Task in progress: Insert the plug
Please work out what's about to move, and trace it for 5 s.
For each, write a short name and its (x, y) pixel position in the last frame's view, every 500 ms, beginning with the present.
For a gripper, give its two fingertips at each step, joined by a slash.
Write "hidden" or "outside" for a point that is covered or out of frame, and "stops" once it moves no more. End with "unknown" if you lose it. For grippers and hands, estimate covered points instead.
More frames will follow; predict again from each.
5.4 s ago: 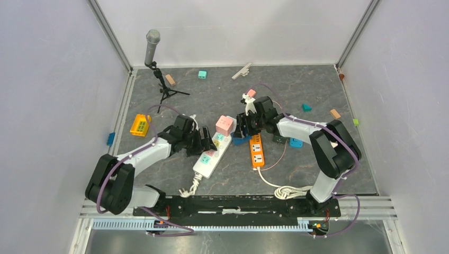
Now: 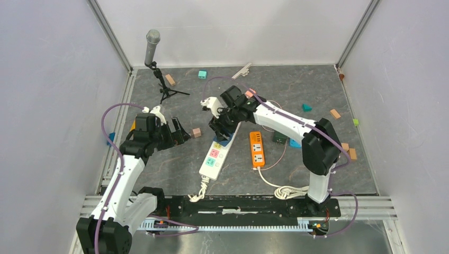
blue cube plug: (224, 137) (223, 140) (223, 143) (222, 142) (220, 139) (223, 139) (228, 139) (232, 138) (234, 136) (235, 135) (237, 134)
robot's left gripper: (173, 142)/(189, 137) (173, 142)/(189, 137) (173, 142)/(189, 137) (173, 142)/(189, 137) (173, 142)/(189, 137) (173, 142)/(189, 137) (176, 140)/(191, 136) (182, 135)/(196, 137) (190, 122)/(202, 139) (222, 123)/(229, 145) (232, 126)/(239, 146)
robot's right gripper: (218, 139)/(223, 129) (220, 141)/(224, 132) (218, 145)/(222, 135) (218, 145)/(222, 135) (214, 141)/(218, 131) (219, 145)/(218, 133) (222, 145)/(223, 134) (227, 143)/(226, 135) (228, 133)/(234, 127) stops

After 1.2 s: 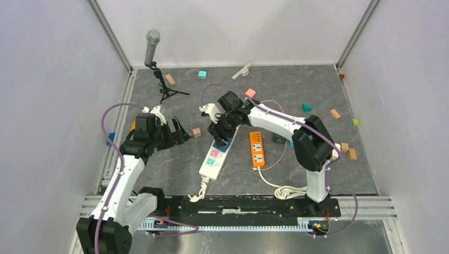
blue cube plug: (223, 143) (221, 141) (220, 138) (225, 139) (230, 139) (232, 137) (234, 135) stops
robot's left gripper: (173, 142)/(189, 137) (173, 142)/(189, 137) (173, 142)/(189, 137) (174, 142)/(190, 137) (178, 138)/(193, 136) (187, 135)/(199, 143) (203, 119)/(212, 139) (229, 127)/(235, 149) (234, 126)/(239, 141) stops
robot's right gripper: (218, 145)/(222, 135) (217, 144)/(222, 134) (216, 140)/(219, 130) (221, 149)/(219, 137) (226, 142)/(227, 134) (226, 137)/(228, 130) (229, 133)/(236, 128) (229, 132)/(237, 128) (229, 132)/(237, 128) (229, 133)/(239, 127) (229, 134)/(236, 131)

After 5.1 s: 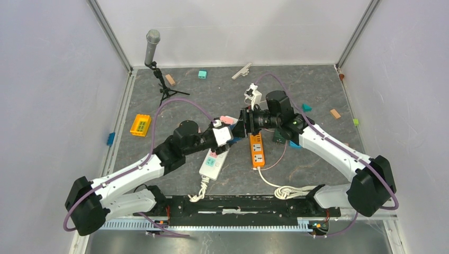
blue cube plug: (237, 133) (238, 141) (236, 142) (235, 135) (239, 131) (238, 133) (234, 137) stops
white power strip: (220, 148) (220, 148) (220, 148) (223, 148) (229, 145) stops
robot's left gripper: (231, 126)/(237, 141) (205, 131)/(223, 139) (200, 161)/(215, 157) (223, 167)/(236, 163) (227, 152)/(238, 149) (194, 128)/(208, 122) (182, 136)/(199, 134) stops
robot's right gripper: (228, 134)/(235, 131) (234, 143)/(242, 139) (231, 143)/(239, 140) (228, 136)/(236, 132) (233, 131)/(243, 126) (233, 134)/(242, 129) (227, 140)/(236, 136) (229, 141)/(238, 137) (229, 140)/(238, 136) (229, 139)/(238, 135) (228, 137)/(237, 132)

